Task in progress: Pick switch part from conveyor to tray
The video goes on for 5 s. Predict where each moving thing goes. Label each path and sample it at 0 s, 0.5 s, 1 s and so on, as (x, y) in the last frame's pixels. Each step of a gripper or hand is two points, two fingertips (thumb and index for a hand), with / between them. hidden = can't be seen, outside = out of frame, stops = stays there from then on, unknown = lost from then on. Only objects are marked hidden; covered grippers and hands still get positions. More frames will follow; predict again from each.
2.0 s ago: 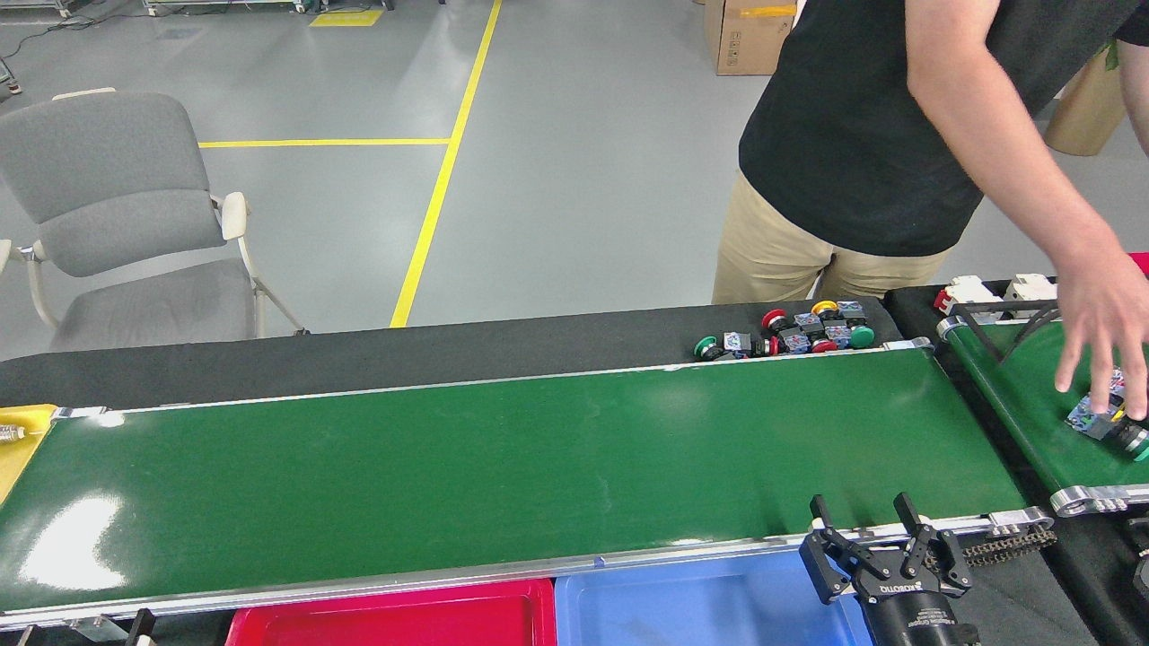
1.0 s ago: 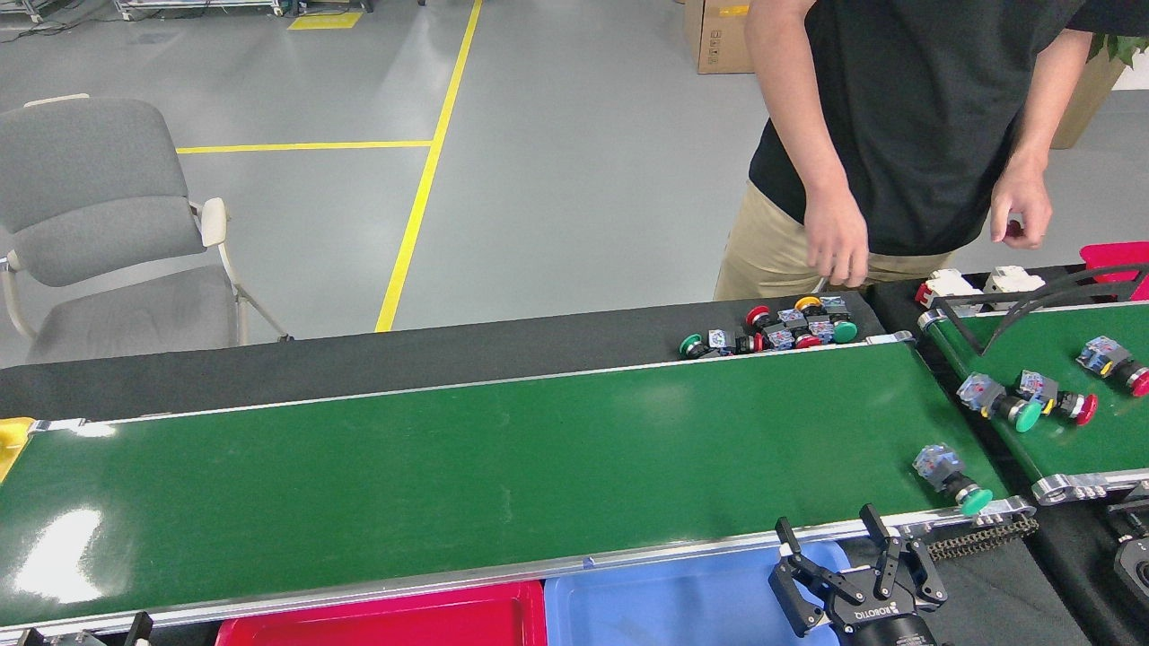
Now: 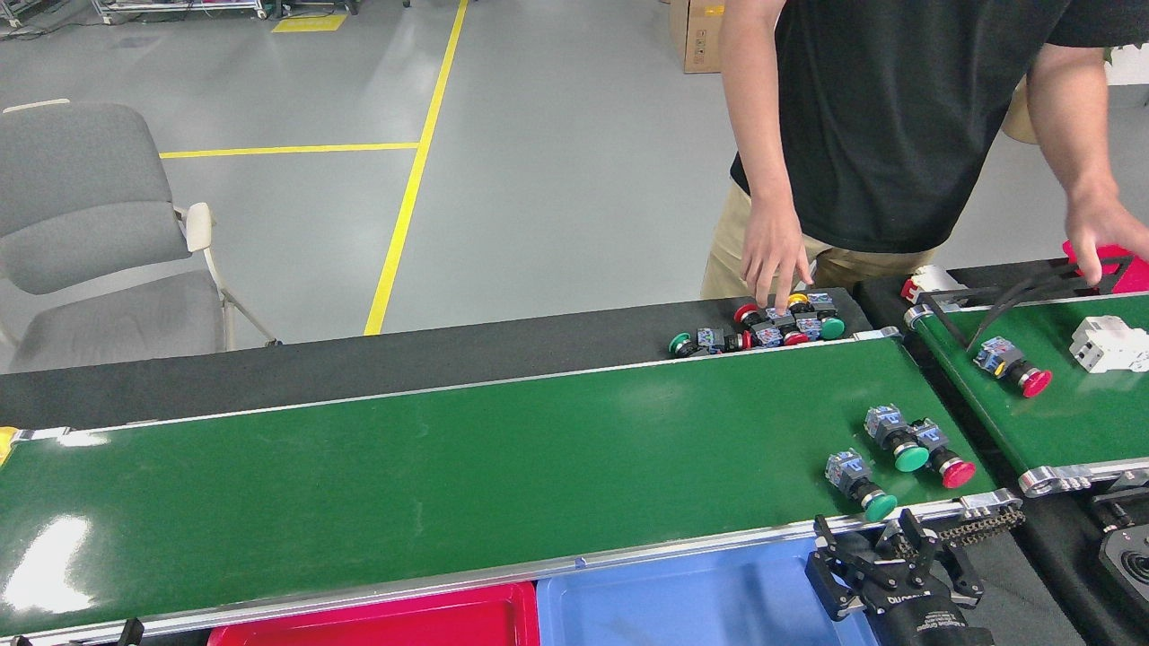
green push-button switch: (860, 484) (825, 490) (790, 484) hidden hidden hidden hidden hidden hidden hidden hidden
green push-button switch: (896, 438) (865, 446) (828, 450) (795, 458) (745, 458) (709, 465) (672, 465) (637, 450) (601, 447) (564, 451) (516, 456)
red push-button switch: (941, 452) (910, 462) (871, 466) (838, 474) (788, 475) (751, 483) (714, 486) (680, 486) (659, 474) hidden hidden
red push-button switch: (1012, 366) (974, 390) (895, 419) (865, 427) (815, 427) (783, 434) (748, 439) (717, 444) (684, 445) (645, 451) (599, 454)
white circuit breaker: (1109, 345) (1075, 354) (1031, 360) (1012, 377) (952, 387) (905, 409) (873, 414) (844, 420) (808, 425) (772, 428) (727, 433)
red push-button switch: (758, 325) (768, 327) (776, 328) (807, 333) (1067, 308) (1036, 380) (982, 392) (913, 423) (867, 432) (831, 437) (786, 440)
red push-button switch: (786, 327) (804, 328) (812, 329) (822, 332) (1109, 303) (1127, 344) (1084, 357) (1045, 363) (1025, 379) (955, 425) (901, 435)
yellow push-button switch: (810, 305) (828, 307) (841, 296) (908, 237) hidden hidden (1135, 336) (1108, 351) (1063, 357) (1035, 363) (996, 369)
green push-button switch: (821, 327) (837, 330) (849, 319) (912, 257) hidden hidden hidden (1135, 334) (1100, 339) (1068, 344) (1034, 351)
green push-button switch: (697, 341) (703, 343) (703, 343) (711, 344) (697, 341) (704, 343) (708, 343) (724, 347) (734, 344) (745, 339) (775, 333)
red push-button switch: (727, 343) (737, 345) (736, 345) (745, 346) (730, 343) (736, 344) (742, 343) (764, 334) (781, 319) (777, 328) (811, 318)
white circuit breaker with red lever: (935, 287) (944, 289) (945, 290) (953, 294) (936, 287) (944, 289) stops
human hand on the left: (806, 280)/(783, 305) (808, 295)/(787, 322) (807, 317)/(814, 343) (845, 328)/(831, 344) (1093, 289)/(1110, 320) (862, 234)/(851, 262) (747, 257)/(725, 281) (765, 309)/(734, 313) (749, 337)/(725, 353) (759, 331)/(748, 353) (807, 325)/(787, 346)
human hand on the right: (1093, 282)/(1145, 264) (826, 288)/(854, 334) (837, 285)/(860, 328) (899, 222)/(923, 275) outside (1144, 230)/(1147, 242) (988, 253)/(1006, 262) (837, 289)/(844, 319) (786, 307)/(788, 337) (798, 311)/(797, 334) (808, 292)/(816, 318)
robot's right gripper: (901, 514)/(823, 521) (842, 492)/(820, 494) (750, 473)/(749, 474) (499, 599)/outside (829, 546)/(766, 560) (841, 515)/(769, 525) (755, 492)/(687, 509) (686, 470)/(652, 479) (657, 473)/(655, 473) (480, 593)/outside (704, 543)/(632, 569)

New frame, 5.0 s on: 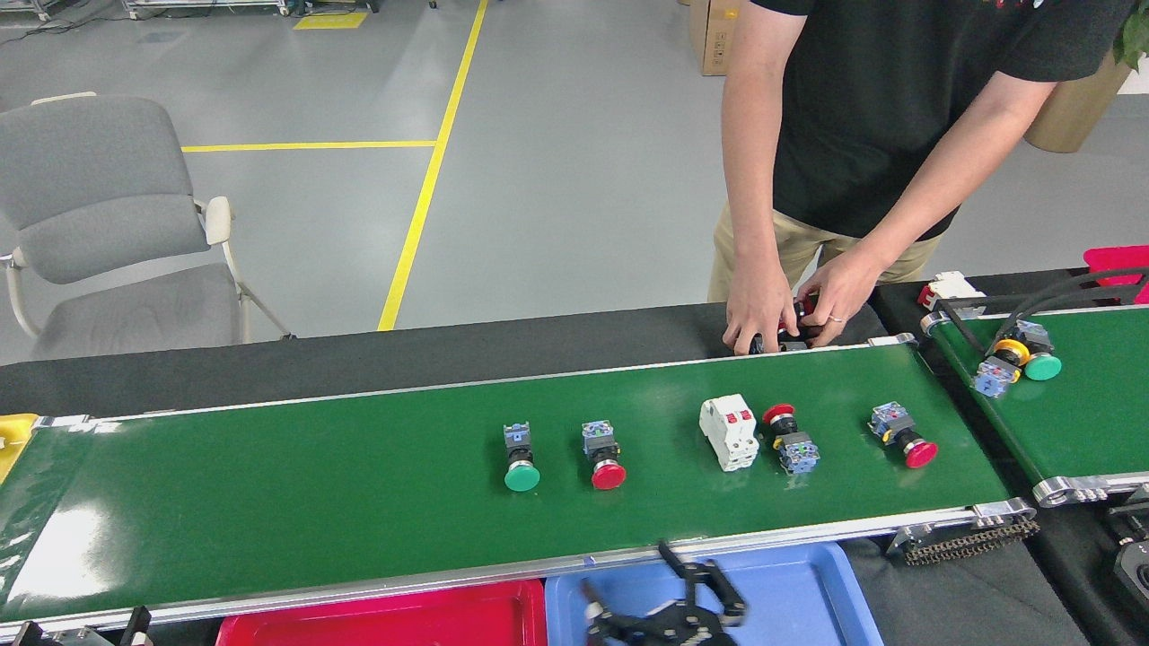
green push-button switch: (519, 456) (479, 461) (448, 459) (417, 461) (350, 479) (274, 488) (226, 489) (221, 474) (315, 454) (387, 588) hidden
red push-button switch: (601, 454) (562, 459) (532, 459) (502, 461) (436, 474) (358, 495) (310, 505) (293, 501) (326, 476) (308, 465) (261, 470)
white circuit breaker: (729, 432) (691, 436) (661, 438) (653, 435) (698, 444) (723, 547) (731, 594) (755, 591) (799, 608) (815, 616) (810, 614)
red push-button switch: (788, 440) (752, 445) (717, 441) (688, 443) (635, 442) (563, 447) (519, 454) (493, 459) (517, 452) (496, 452) (451, 454)
red push-button switch: (903, 434) (867, 441) (839, 448) (809, 452) (751, 448) (674, 447) (630, 452) (604, 460) (627, 465) (624, 455) (495, 531)
yellow push-button switch: (1000, 368) (945, 382) (907, 384) (883, 390) (817, 381) (741, 376) (699, 381) (680, 390) (711, 405) (695, 412) (651, 413)
green push-button switch: (1036, 350) (1012, 367) (979, 391) (943, 421) (875, 412) (798, 404) (758, 407) (738, 419) (768, 439) (750, 447) (705, 447)
green push-button switch: (761, 339) (970, 250) (1068, 367) (1005, 402) (918, 393) (836, 381) (796, 386) (779, 398) (815, 421) (801, 432) (757, 431)
red push-button switch: (797, 321) (1009, 273) (1104, 394) (1136, 409) (1069, 398) (967, 382) (866, 423) (835, 447) (868, 479) (850, 493) (803, 494)
red push-button switch: hidden hidden hidden hidden (1117, 357) (1036, 339) (983, 342) (956, 358) (962, 417) (951, 437) (908, 434)
white circuit breaker with red lever: (951, 293) (958, 294) (973, 300) (975, 306) hidden (1090, 332) (1063, 339) (1042, 356) (1091, 408) (1055, 436) (999, 447)
human hand on the left: (795, 332)/(774, 352) (983, 229)/(986, 259) (1120, 330)/(1143, 371) (867, 259)/(860, 283) (788, 248)/(778, 271) (830, 163)/(824, 183) outside outside outside outside outside
human hand on the right: (797, 298)/(804, 323) (971, 212)/(989, 251) outside (941, 296)/(993, 319) (1092, 276)/(1116, 287) (922, 208)/(921, 221) (900, 101)/(895, 118) (938, 91)/(933, 113) (1055, 116)/(1051, 139) (1113, 119)/(1108, 141) (1105, 115)/(1099, 136)
robot's left gripper: (39, 630)/(140, 616) (41, 625)/(141, 612) (134, 550)/(224, 552) (340, 482)/(417, 506) (330, 510)/(405, 523) (248, 526)/(329, 525) (180, 502)/(262, 491) (223, 466)/(230, 465) (324, 422)/(331, 424) (320, 548)/(383, 585) (143, 558)/(231, 548)
robot's right gripper: (680, 545)/(610, 576) (778, 477)/(701, 483) (711, 447)/(666, 452) (663, 440)/(662, 441) (710, 431)/(706, 431) (785, 564)/(708, 590) (791, 511)/(711, 521) (684, 479)/(610, 498) (659, 473)/(603, 487) (639, 466)/(638, 466) (538, 523)/(469, 580)

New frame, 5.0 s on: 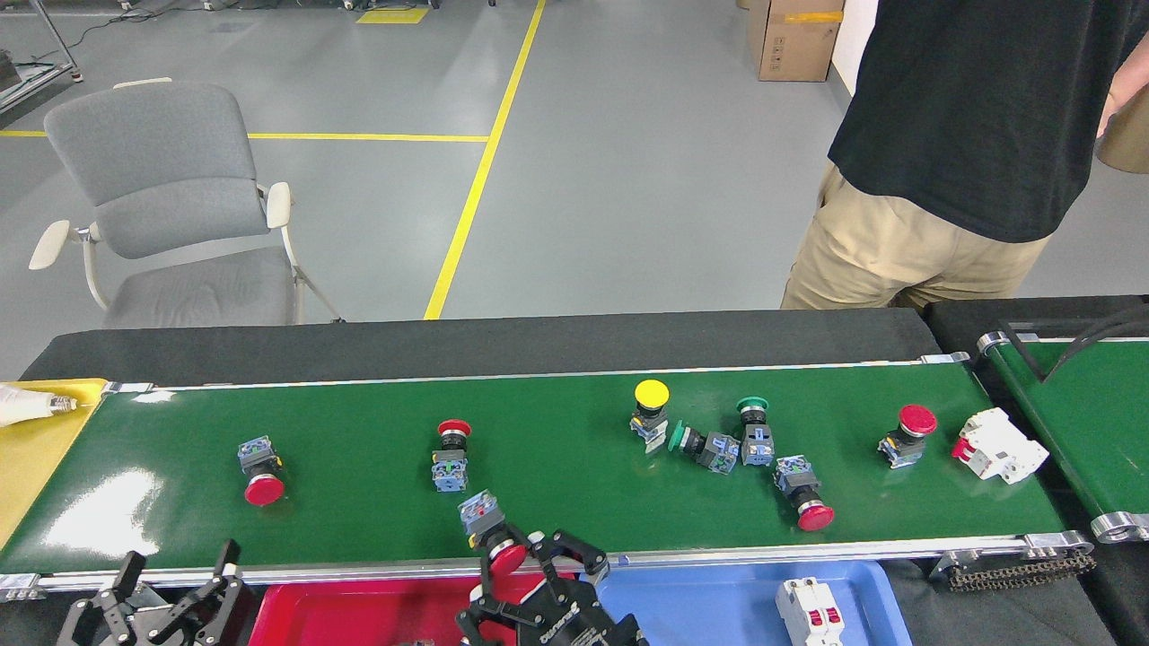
red push-button switch: (260, 470) (178, 492) (114, 508) (80, 502) (179, 483) (284, 592) (316, 629) (318, 633) (316, 633) (318, 631) (340, 619)
white circuit breaker: (810, 614) (786, 607) (772, 599) (772, 601) (798, 610) (802, 612) (783, 608) (774, 605) (773, 604) (778, 602) (802, 609)
red push-button switch: (451, 454) (377, 468) (317, 481) (278, 483) (266, 471) (237, 469) (166, 488) (117, 499) (68, 506) (48, 501) (234, 551)
red push-button switch: (492, 533) (497, 625) (485, 637) (487, 633) (509, 630) (508, 631) (495, 633) (489, 632) (487, 632) (489, 629) (511, 627)
yellow push-button switch: (650, 413) (578, 414) (520, 418) (483, 420) (469, 418) (441, 420) (375, 431) (327, 437) (280, 442) (239, 445) (235, 430)
green push-button switch: (704, 447) (634, 447) (576, 449) (538, 454) (521, 454) (492, 456) (428, 466) (383, 473) (335, 477) (292, 479) (283, 466)
green push-button switch: (756, 431) (684, 427) (626, 429) (591, 432) (575, 436) (547, 439) (485, 447) (440, 451) (393, 456) (351, 459) (342, 449)
red push-button switch: (802, 493) (729, 487) (671, 486) (634, 492) (625, 490) (503, 604) hidden hidden hidden hidden hidden
red push-button switch: (907, 434) (831, 426) (771, 425) (736, 429) (724, 438) (693, 442) (631, 443) (584, 446) (537, 450) (493, 452) (481, 451)
white circuit breaker with red lever: (998, 447) (921, 433) (861, 427) (827, 433) (817, 448) (789, 453) (728, 451) (682, 452) (636, 455) (588, 455) (585, 447)
human hand on the right: (1104, 115)/(1099, 136) (1060, 108)/(1054, 131) (1031, 72)/(1026, 92) (1026, 97)/(1018, 120) (1063, 111)/(1056, 134) (1068, 114)/(1060, 138) (1030, 104)/(1023, 127) (1014, 101)/(1007, 124) (1007, 102)/(1000, 125) (1005, 102)/(998, 126) (1061, 114)/(1052, 138)
robot's left gripper: (141, 558)/(230, 548) (109, 557)/(197, 550) (47, 517)/(133, 498) (83, 495)/(110, 487) (174, 464)/(184, 463) (271, 605)/(332, 644) (140, 617)/(220, 622) (3, 593)/(99, 579) (3, 529)/(92, 511) (38, 504)/(68, 496) (233, 507)/(243, 508)
robot's right gripper: (536, 525)/(467, 583) (624, 495)/(550, 537) (742, 506)/(660, 509) (668, 484)/(622, 489) (640, 488)/(633, 489) (520, 556)/(472, 639) (674, 511)/(612, 554) (835, 511)/(757, 516) (703, 454)/(634, 481) (635, 444)/(575, 474) (597, 460)/(596, 460)

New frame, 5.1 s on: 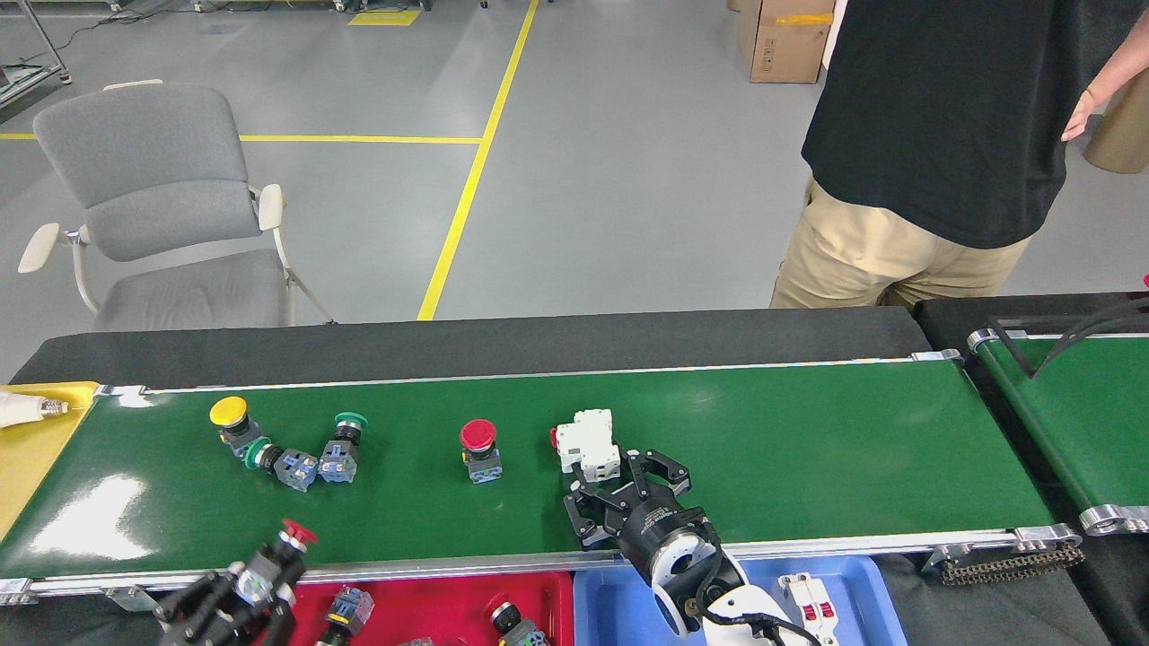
red push-button switch: (345, 617) (323, 626) (314, 632) (302, 640) (290, 643) (284, 644) (289, 642) (301, 639) stops
white circuit breaker: (806, 610) (791, 608) (781, 608) (769, 602) (755, 600) (748, 597) (751, 595) (766, 600) stops
red push-button switch: (271, 562) (365, 630) (366, 639) (356, 644) (344, 644) (338, 644) (342, 644) (353, 643) stops
red push-button switch: (515, 626) (497, 632) (490, 635) (478, 638) (465, 639) (460, 638) (463, 637) (477, 637) stops
yellow push-button switch: (235, 427) (163, 447) (107, 458) (36, 476) (4, 497) hidden hidden hidden hidden hidden hidden
green push-button switch: (282, 463) (210, 483) (157, 493) (86, 515) (31, 528) (7, 524) hidden hidden hidden hidden hidden
green push-button switch: (341, 447) (275, 465) (221, 474) (156, 492) (92, 510) (47, 520) (67, 526) (186, 551) (306, 624) hidden hidden
red push-button switch: (479, 450) (415, 463) (365, 471) (301, 484) (238, 499) (187, 510) (172, 512) (260, 503) (254, 502) (212, 509) (163, 517)
white circuit breaker with red lever: (585, 445) (678, 558) (715, 616) (710, 623) (698, 620) (692, 619) (693, 618) (707, 622) stops
human hand on the right: (1072, 117)/(1063, 140) (1037, 104)/(1028, 126) (1019, 103)/(1012, 124) (992, 96)/(983, 118) (969, 92)/(962, 114) (953, 90)/(944, 112) (955, 93)/(947, 114) (984, 96)/(975, 118) stops
robot's left gripper: (272, 545)/(284, 550) (289, 616)/outside outside (49, 586)/(142, 582) (15, 569)/(106, 558) (13, 530)/(96, 514) (57, 516)/(66, 513) (194, 529)/(201, 530) outside outside outside
robot's right gripper: (597, 459)/(596, 460) (711, 557)/(674, 599) (804, 502)/(731, 527) (864, 511)/(783, 515) (868, 517)/(787, 523) (860, 520)/(781, 529) (856, 504)/(778, 514) (867, 502)/(788, 510) (879, 505)/(799, 512) (877, 488)/(796, 497) (867, 506)/(787, 517)

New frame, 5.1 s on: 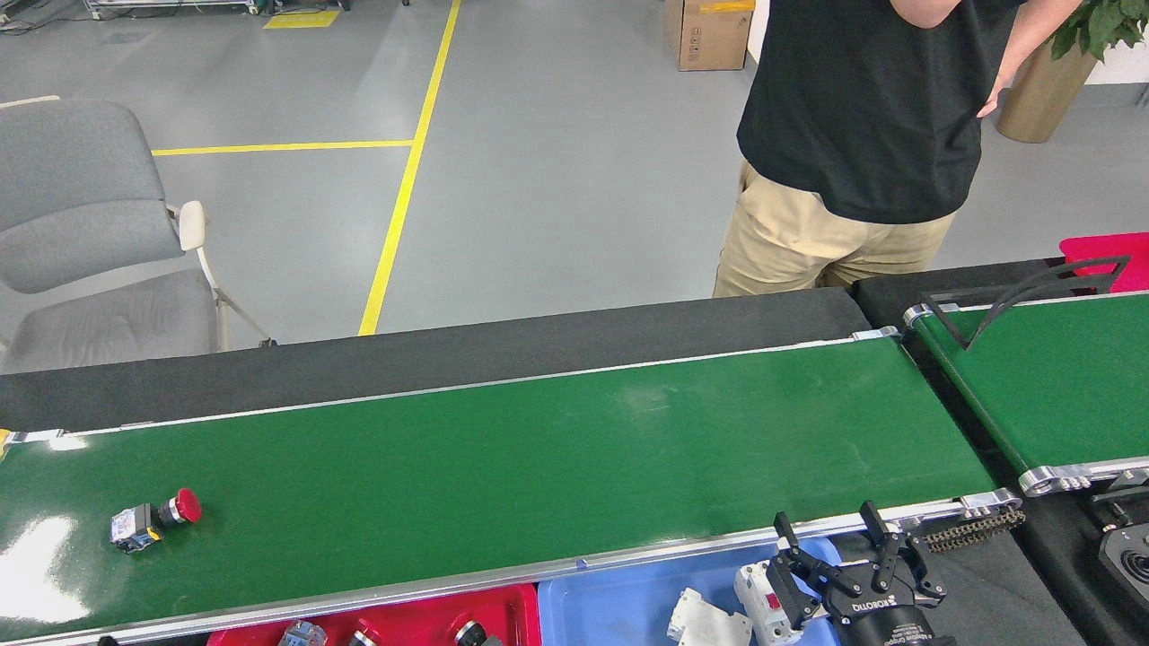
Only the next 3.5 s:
red push-button switch: (300, 641) (310, 636) (305, 638) (301, 639) (310, 634) (329, 624) stops
white circuit breaker: (767, 603) (776, 608) (770, 605) (763, 602) (778, 607) (801, 616) stops
red push-button switch: (359, 642) (369, 641) (364, 641) (358, 642) (369, 639) (386, 633) stops
red push-button switch: (478, 639) (487, 636) (482, 637) (475, 638) (488, 636) (507, 633) stops
red push-button switch: (154, 519) (125, 514) (79, 519) (90, 526) (233, 577) (359, 644) stops
white circuit breaker with red lever: (709, 623) (719, 626) (712, 624) (707, 622) (719, 625) (738, 630) stops
human hand on the right: (987, 97)/(978, 117) (1009, 102)/(1000, 122) (999, 101)/(990, 120) (983, 96)/(975, 116) (1011, 101)/(1003, 121) (1056, 106)/(1049, 126) (1066, 113)/(1059, 133) (1050, 111)/(1041, 131)
robot's left gripper: outside/(110, 642) (28, 530)/(113, 524) (13, 542)/(95, 530) (50, 529)/(70, 524) (223, 567)/(248, 576) (247, 608)/(315, 637) (64, 642)/(157, 629) (45, 642)/(142, 630)
robot's right gripper: (866, 507)/(786, 517) (863, 502)/(783, 512) (863, 502)/(783, 512) (858, 502)/(778, 514) (864, 503)/(785, 514) (865, 502)/(786, 512) (864, 507)/(785, 514) (901, 569)/(819, 571)

